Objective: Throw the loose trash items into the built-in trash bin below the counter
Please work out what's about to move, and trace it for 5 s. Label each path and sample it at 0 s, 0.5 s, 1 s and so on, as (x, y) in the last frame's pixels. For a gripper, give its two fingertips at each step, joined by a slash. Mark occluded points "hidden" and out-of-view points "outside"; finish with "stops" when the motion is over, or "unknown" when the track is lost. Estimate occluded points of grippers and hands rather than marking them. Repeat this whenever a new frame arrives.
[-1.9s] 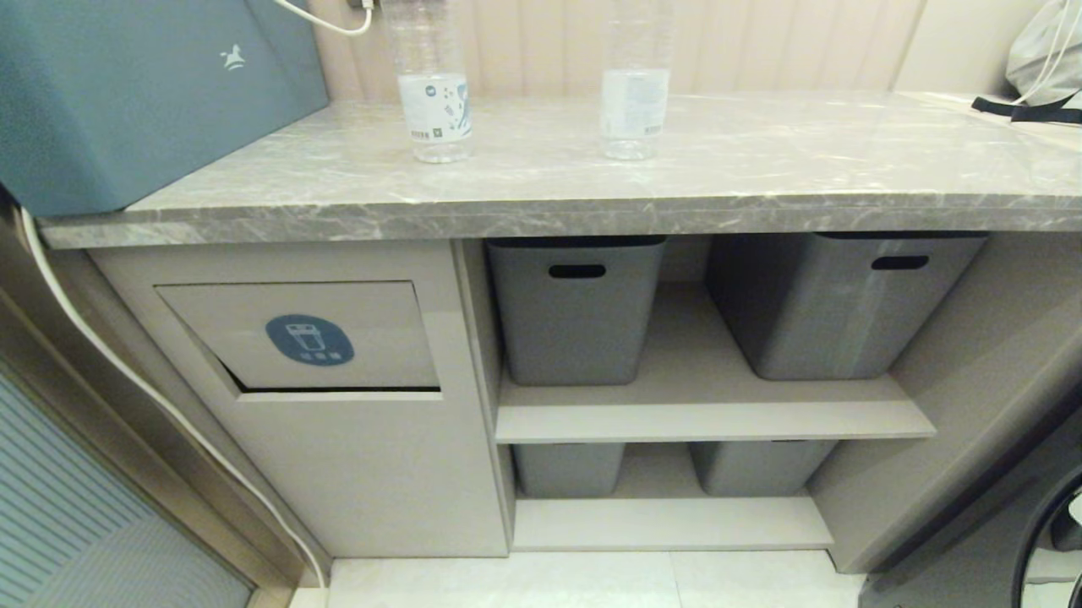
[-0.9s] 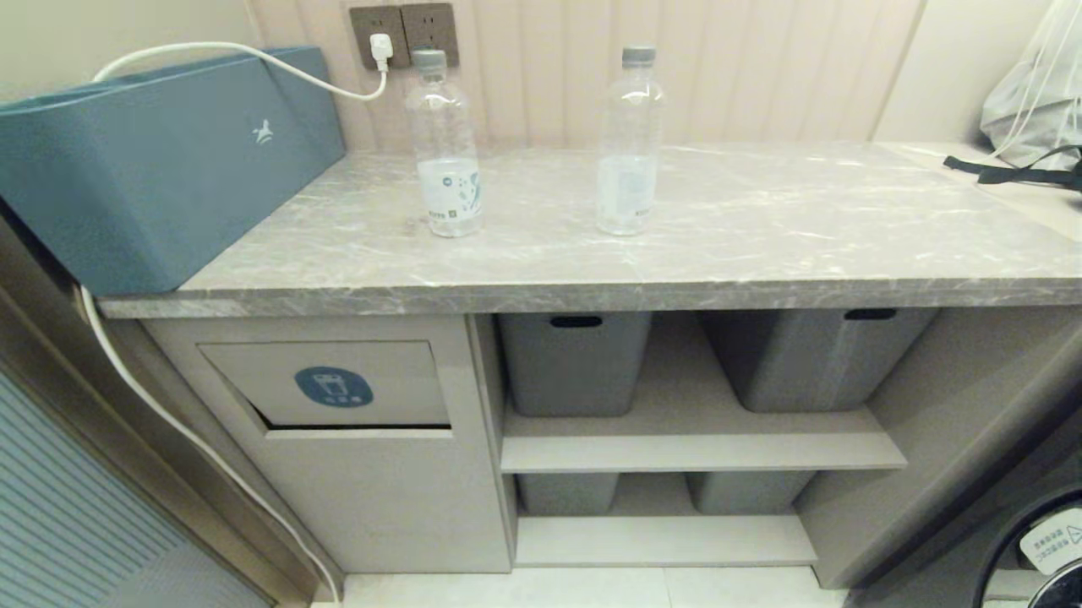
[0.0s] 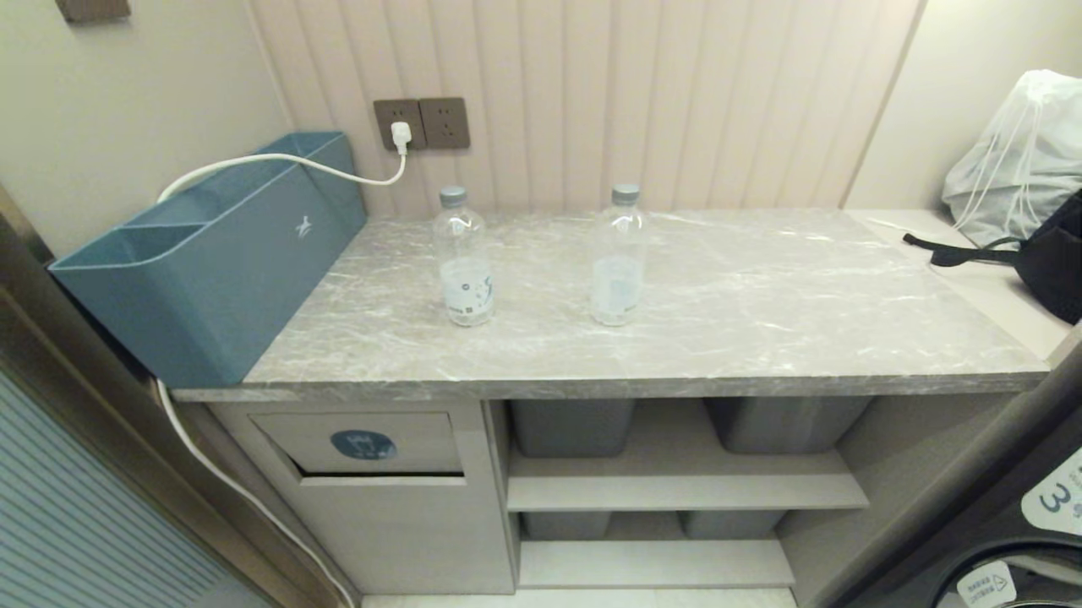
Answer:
clear bottle with patterned label: (463, 258) (465, 265) (463, 263) (463, 263) (460, 255) (456, 246) (440, 235) (333, 241) (232, 357) (237, 416) (265, 394)
clear bottle with pale label: (619, 257) (617, 263) (619, 262) (619, 262) (619, 262) (619, 262) (619, 262) (620, 256) (624, 217) (630, 159) (633, 119)
trash bin flap with blue sticker: (360, 444) (363, 447) (362, 446) (362, 446) (362, 446) (362, 446) (362, 446) (360, 443) (349, 422) (332, 392) (320, 367)
robot's left gripper: outside (63, 427)/(67, 428) (352, 295)/(394, 304) (407, 266)/(461, 281) (432, 253)/(489, 268) (457, 253)/(496, 262) (448, 225)/(477, 222) (350, 247)/(360, 205) (245, 373)/(232, 324) (260, 434)/(250, 387) (301, 425)/(293, 384)

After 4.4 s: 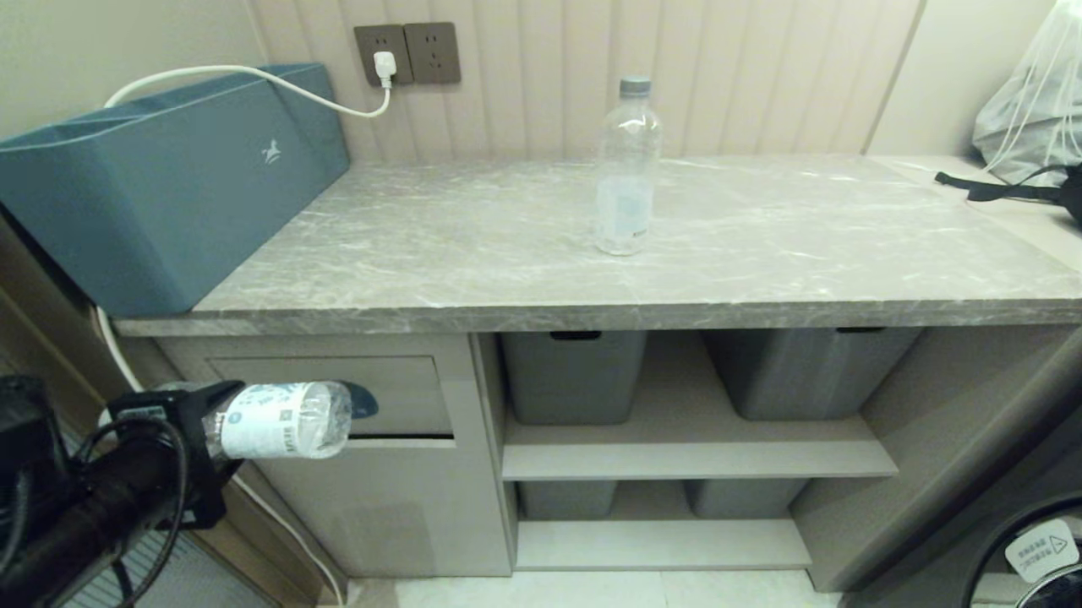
clear bottle with patterned label: (232, 421) (260, 398) (287, 376) (309, 357) (318, 343) (324, 330) (334, 335) (341, 345) hidden hidden hidden
clear bottle with pale label: (629, 167) (632, 127) (635, 86) (637, 59) stops
trash bin flap with blue sticker: (335, 397) (323, 372) (311, 346) (303, 325) (303, 311) (303, 303) (303, 301) (303, 301) (300, 316) (301, 337) (309, 335)
robot's left gripper: (253, 429)/(241, 381) (294, 429)/(286, 386) (310, 376)/(301, 339) (331, 367)/(325, 333) (339, 352)/(333, 320) (344, 339)/(339, 307) (347, 346)/(339, 298) (349, 357)/(340, 300) (337, 353)/(330, 311) (272, 385)/(271, 382) (310, 172)/(311, 169)

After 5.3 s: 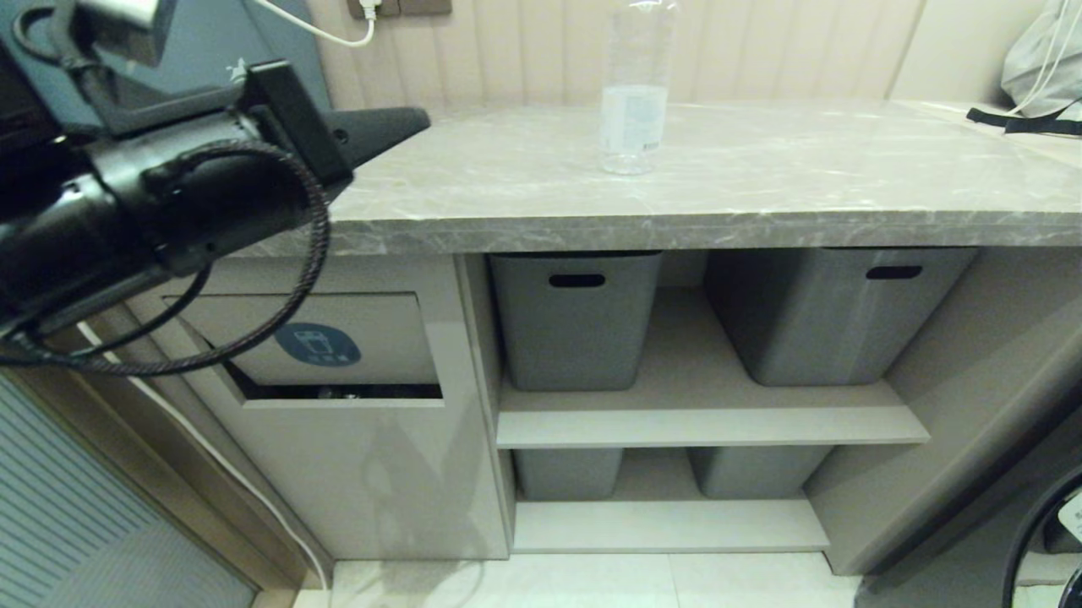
clear bottle with pale label: (636, 76) (631, 129) (627, 182) (627, 182) (627, 182) (624, 205) (622, 218) stops
trash bin flap with blue sticker: (313, 339) (325, 372) (338, 405) (338, 405) (338, 405) (345, 417) (349, 423) stops
robot's left gripper: (427, 113)/(429, 112) (595, 90)/(598, 90) (602, 137)/(630, 144) (592, 115)/(659, 128) (588, 144)/(662, 161) (589, 152)/(666, 171) (591, 157)/(670, 176) (593, 156)/(674, 177) (589, 155)/(670, 175) (591, 165)/(671, 190) (559, 176)/(646, 205)

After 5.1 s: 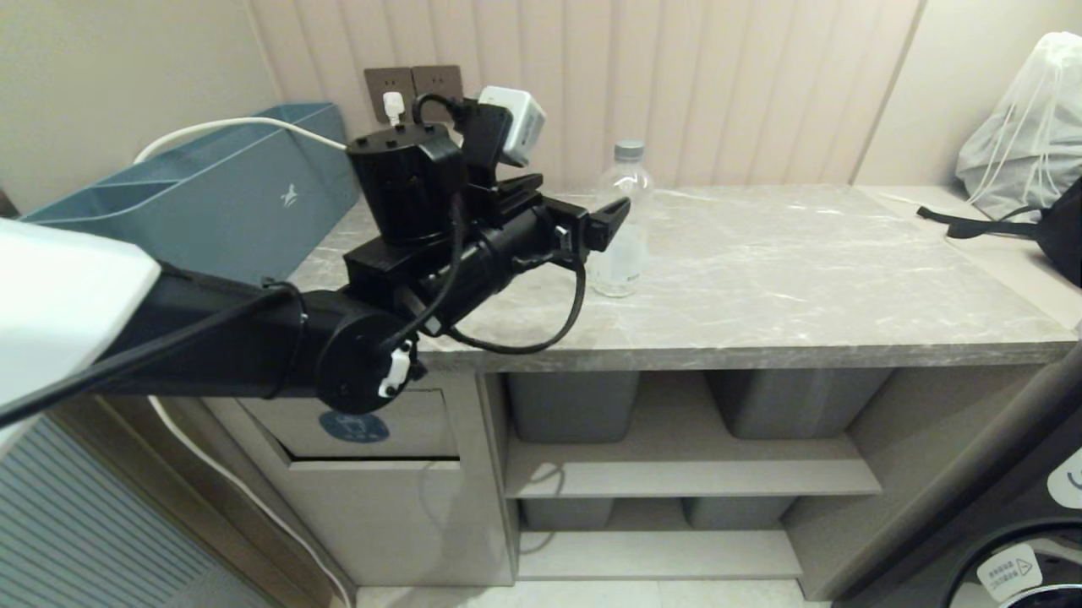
clear bottle with pale label: (622, 220) (629, 196) (634, 182) (640, 168) (641, 165) (641, 165) (631, 143) (605, 87) (502, 58) (363, 76) (272, 127)
trash bin flap with blue sticker: (350, 424) (342, 413) (335, 408) (328, 404) stops
robot's left gripper: (549, 172)/(637, 201) (544, 173)/(636, 204) (562, 156)/(658, 189) (580, 144)/(673, 174) (600, 146)/(689, 175) (612, 150)/(697, 178) (631, 161)/(675, 176) (619, 119)/(663, 130) (499, 44)/(544, 18) (374, 56)/outside (271, 125)/(255, 40)

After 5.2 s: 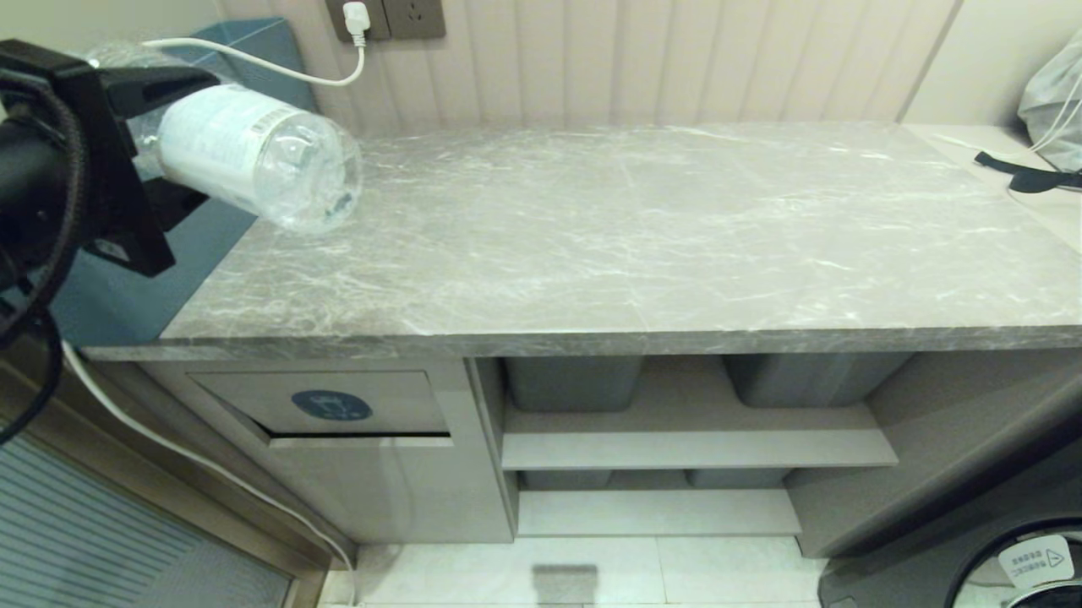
clear bottle with pale label: (228, 142) (217, 279) (203, 333) (222, 365) (260, 351) (293, 314) (314, 304) hidden hidden hidden hidden
trash bin flap with blue sticker: (326, 404) (315, 386) (287, 351) (258, 311) (245, 285) (247, 269) (247, 247) (248, 259) (248, 272) (247, 283) (245, 287)
robot's left gripper: (234, 151)/(217, 73) (233, 283)/(223, 222) (205, 321)/(194, 262) (215, 386)/(212, 333) (276, 369)/(272, 323) (316, 326)/(309, 286) (328, 328)/(318, 267) (319, 330)/(306, 257) (274, 364)/(258, 272) (142, 425)/(135, 369) (137, 456)/(139, 453)

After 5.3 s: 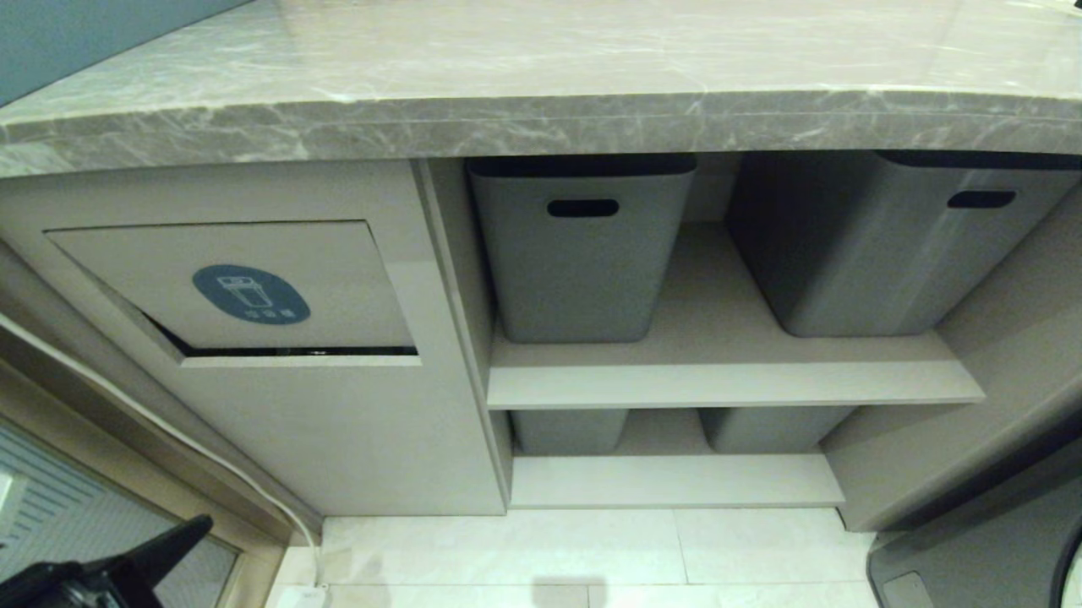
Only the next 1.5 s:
robot's left gripper: (201, 514)/(204, 513) outside outside outside

